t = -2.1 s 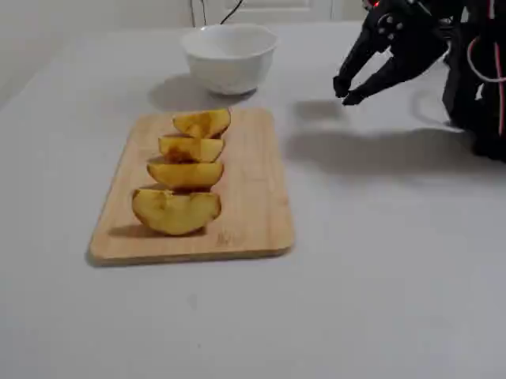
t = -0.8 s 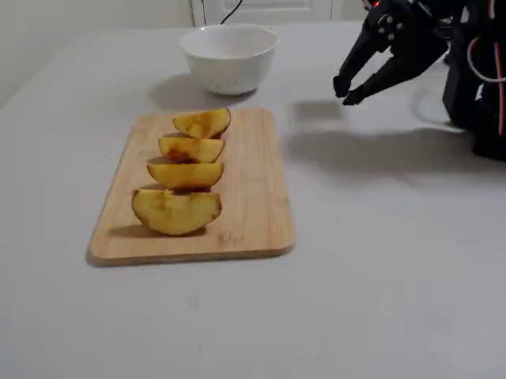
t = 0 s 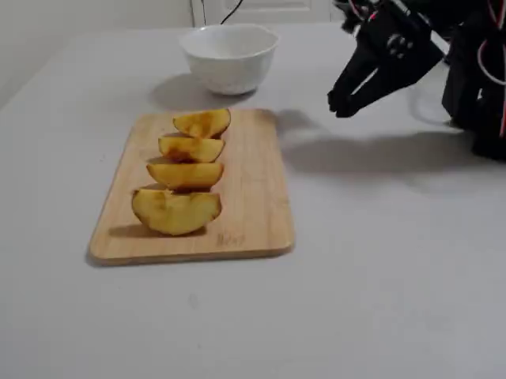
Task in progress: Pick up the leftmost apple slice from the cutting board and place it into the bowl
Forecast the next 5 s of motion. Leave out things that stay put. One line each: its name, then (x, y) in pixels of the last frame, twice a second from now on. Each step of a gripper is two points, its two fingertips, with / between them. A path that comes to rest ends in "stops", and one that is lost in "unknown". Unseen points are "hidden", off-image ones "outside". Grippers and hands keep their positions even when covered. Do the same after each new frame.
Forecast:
large apple slice: (176, 212) (176, 212) (176, 212) (176, 212) (176, 211) (173, 191) (167, 145) (161, 98) (191, 9) (228, 18) hidden
black robot gripper: (332, 109)/(338, 115) (315, 85)/(327, 94) (215, 131)/(250, 125) (164, 175)/(210, 160) (152, 213)/(199, 186) (156, 211)/(198, 177) (151, 164)/(191, 135) (147, 116)/(184, 93) outside (210, 39)/(240, 43) (200, 55)/(247, 58)

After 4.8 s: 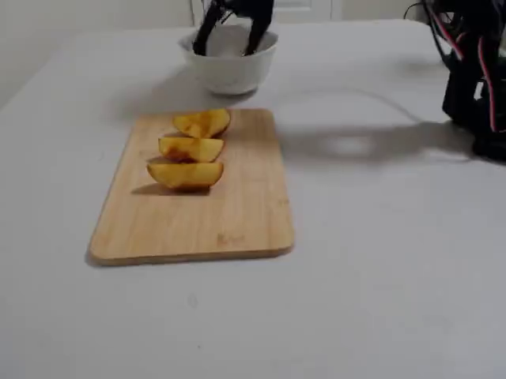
black robot gripper: (200, 55)/(247, 58) outside outside outside (339, 50)/(342, 56) (337, 98)/(342, 103) (336, 101)/(341, 107) (335, 104)/(339, 110) (333, 105)/(337, 112) (345, 114)/(351, 120) (340, 94)/(345, 101)

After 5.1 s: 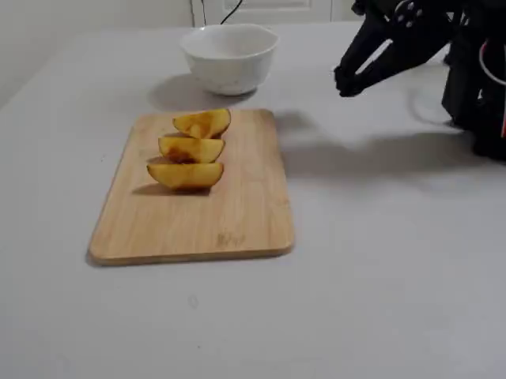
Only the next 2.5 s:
black robot gripper: (338, 88)/(342, 96) (348, 102)/(353, 109) (351, 113)/(357, 119) stops

